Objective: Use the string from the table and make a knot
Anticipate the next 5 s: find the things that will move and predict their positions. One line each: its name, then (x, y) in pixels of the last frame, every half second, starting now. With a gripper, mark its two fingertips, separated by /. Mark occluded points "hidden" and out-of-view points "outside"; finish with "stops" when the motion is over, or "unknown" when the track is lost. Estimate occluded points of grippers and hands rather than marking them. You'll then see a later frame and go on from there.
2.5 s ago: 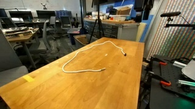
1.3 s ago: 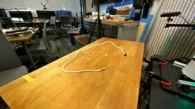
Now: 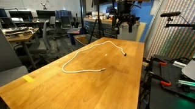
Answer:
white string: (90, 58) (90, 58) (90, 58) (90, 58) (90, 58) (90, 58) (90, 58) (90, 58) (89, 59) (87, 61) (90, 71)
gripper: (130, 33)/(119, 34) (122, 36)/(111, 36) (118, 37)/(108, 37) (123, 40)/(114, 41) (125, 46)/(116, 46) (129, 50)/(120, 51) (130, 56)/(125, 57) (127, 57)/(126, 57) (123, 56)/(122, 56) (115, 60)/(114, 61) (120, 86)/(120, 89)

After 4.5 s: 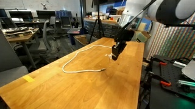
white string: (87, 61) (90, 70) (89, 73) (87, 73) stops
gripper: (115, 59)/(114, 60) (119, 84)/(120, 86) (103, 66)/(98, 79) (107, 56)/(98, 69) (116, 47)/(115, 60) (113, 48)/(112, 60) (108, 53)/(105, 63) (106, 56)/(104, 67) (107, 63)/(105, 71) (105, 68)/(103, 73) (101, 70)/(101, 71)

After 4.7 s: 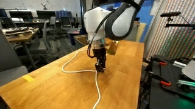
gripper: (104, 68)/(102, 72) (100, 69)/(100, 70) (106, 46)/(105, 47) (112, 35)/(111, 36) (97, 44)/(96, 45) (80, 37)/(78, 37) (78, 40)/(77, 40) (83, 44)/(78, 44) (88, 52)/(78, 54) (90, 53)/(81, 56) (99, 40)/(92, 45)

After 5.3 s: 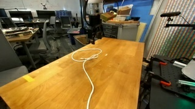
gripper: (100, 39)/(93, 44) (99, 42)/(94, 48) (97, 51)/(92, 58) (94, 50)/(88, 56) (88, 49)/(81, 54) (88, 50)/(81, 55) (88, 53)/(81, 58) (86, 56)/(83, 58) (84, 55)/(84, 55) (82, 53)/(81, 53) (84, 51)/(80, 53)

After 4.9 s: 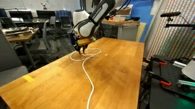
gripper: (83, 52)/(80, 53) (88, 40)/(81, 44) (93, 40)/(86, 45) (90, 34)/(84, 39) (90, 33)/(86, 37) (96, 32)/(96, 35) (94, 34)/(93, 37) (92, 40)/(91, 43) (91, 44)/(89, 47) (91, 48)/(89, 50) (89, 48)/(89, 48)

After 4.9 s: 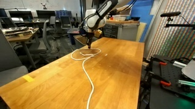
white string: (87, 72) (87, 70) (91, 69) (93, 70) (93, 72) stops
gripper: (90, 48)/(90, 48) (91, 40)/(91, 40) (99, 40)/(99, 40) (102, 42)/(102, 42) (97, 40)/(96, 41) (95, 42)/(93, 43) (94, 44)/(90, 46) (92, 46)/(87, 48) (92, 47)/(86, 49) (93, 47)/(88, 51) (91, 52)/(85, 56)

